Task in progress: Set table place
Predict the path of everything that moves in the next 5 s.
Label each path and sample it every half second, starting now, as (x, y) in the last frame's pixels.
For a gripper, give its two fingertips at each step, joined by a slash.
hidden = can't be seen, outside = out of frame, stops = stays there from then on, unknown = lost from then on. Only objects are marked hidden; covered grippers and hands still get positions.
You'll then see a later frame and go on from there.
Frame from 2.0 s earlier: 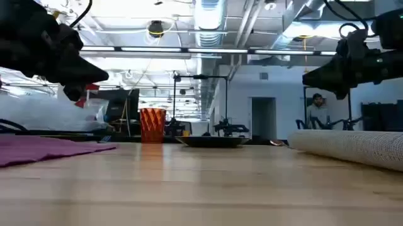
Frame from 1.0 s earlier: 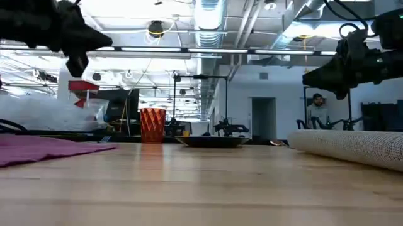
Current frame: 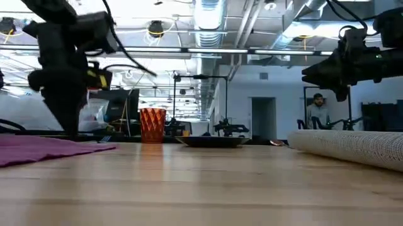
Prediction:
purple cloth napkin: (37, 149) (46, 150) (59, 152) (59, 152) (59, 152) (59, 152) (59, 152) (59, 152) (59, 152) (63, 151) (71, 149)
left gripper: (72, 139)/(75, 137) (95, 148)/(98, 147) (128, 141)/(131, 140) (149, 120)/(151, 118) (131, 127)/(135, 126) (134, 127)/(133, 127) (144, 122)/(137, 123) (132, 132)/(130, 131) (119, 142)/(124, 140) (116, 142)/(122, 140) (120, 134)/(123, 132)
right gripper: (302, 72)/(302, 78) (302, 68)/(302, 75) (302, 66)/(302, 73) stops

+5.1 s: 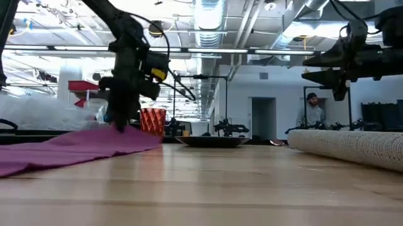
purple cloth napkin: (72, 148) (83, 139) (79, 122) (61, 113) (44, 104) (35, 95) (32, 110) (37, 149) stops
left gripper: (120, 132)/(123, 130) (113, 107)/(116, 105) (89, 63)/(91, 60) outside outside outside outside outside outside outside outside
right gripper: (303, 63)/(302, 75) (303, 69)/(302, 81) (303, 71)/(302, 83) (303, 73)/(303, 85) (303, 76)/(303, 87) (304, 77)/(303, 89) (304, 77)/(304, 89) (304, 78)/(304, 89) (305, 80)/(305, 91) stops

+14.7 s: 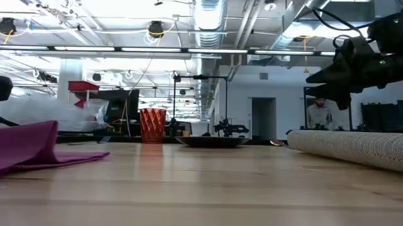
purple cloth napkin: (33, 149) (26, 151) (29, 161) (27, 161) (27, 161) (32, 163) (55, 172) (75, 177) (88, 167) (99, 158) (99, 158)
left gripper: outside outside outside outside outside outside outside (71, 152)/(75, 150) (77, 135)/(81, 134) (83, 116)/(86, 115) (66, 93)/(69, 92)

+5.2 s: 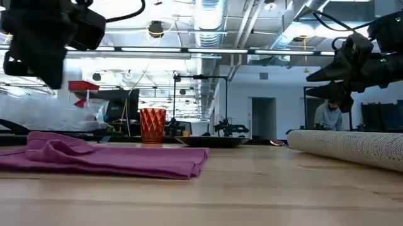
purple cloth napkin: (99, 158) (99, 158) (99, 158) (99, 158) (99, 158) (99, 158) (99, 158) (98, 157) (94, 156) (87, 157) (93, 160)
left gripper: (55, 89)/(58, 87) (48, 104)/(52, 103) (42, 120)/(47, 118) (46, 127)/(50, 125) (48, 133)/(54, 131) (45, 135)/(54, 133) (43, 136)/(53, 134) (45, 134)/(49, 132) (33, 122)/(36, 120) (0, 109)/(0, 106) (0, 113)/(0, 110)

